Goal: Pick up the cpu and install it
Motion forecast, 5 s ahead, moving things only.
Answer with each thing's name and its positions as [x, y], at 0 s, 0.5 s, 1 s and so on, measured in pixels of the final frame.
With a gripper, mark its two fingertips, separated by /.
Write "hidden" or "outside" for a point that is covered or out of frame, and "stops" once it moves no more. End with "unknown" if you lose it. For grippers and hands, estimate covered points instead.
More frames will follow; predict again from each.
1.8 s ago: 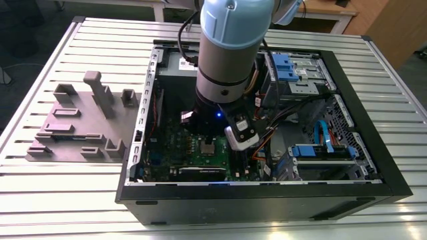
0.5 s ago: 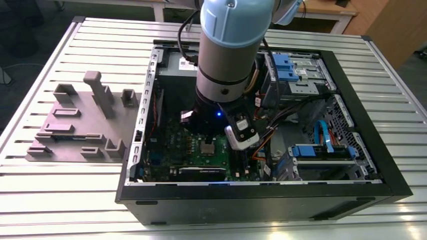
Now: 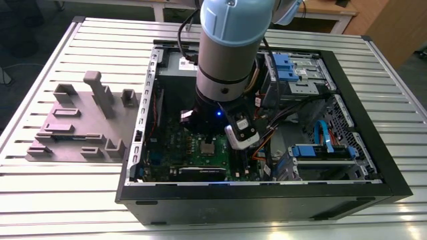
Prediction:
gripper: [210, 141]/[210, 141] [210, 140]/[210, 140] [211, 139]/[210, 139] [211, 138]/[210, 138] [211, 136]/[211, 136] [211, 135]/[211, 135] stops

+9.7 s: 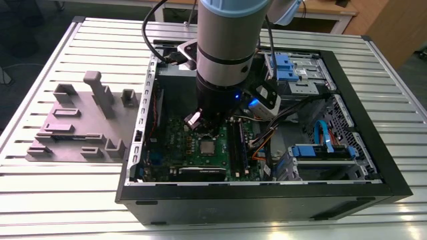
gripper: [215, 134]/[214, 134] [214, 134]/[214, 134] [214, 134]/[214, 134] [214, 134]/[214, 134] [214, 133]/[213, 134] [214, 133]/[214, 134] [215, 134]/[215, 134] [215, 134]/[215, 134] [217, 132]/[217, 132] [221, 132]/[221, 132] [222, 129]/[222, 129]

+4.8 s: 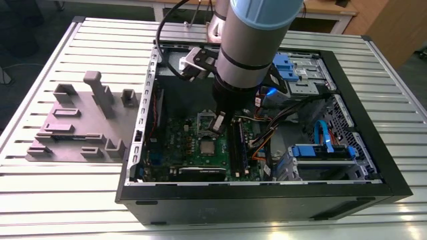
gripper: [222, 130]/[222, 130] [223, 128]/[223, 128] [223, 127]/[222, 127] [222, 123]/[222, 123] [222, 123]/[222, 123] [222, 123]/[222, 123] [222, 120]/[222, 121] [223, 119]/[223, 120] [224, 120]/[224, 120] [227, 120]/[227, 120] [228, 118]/[228, 119]

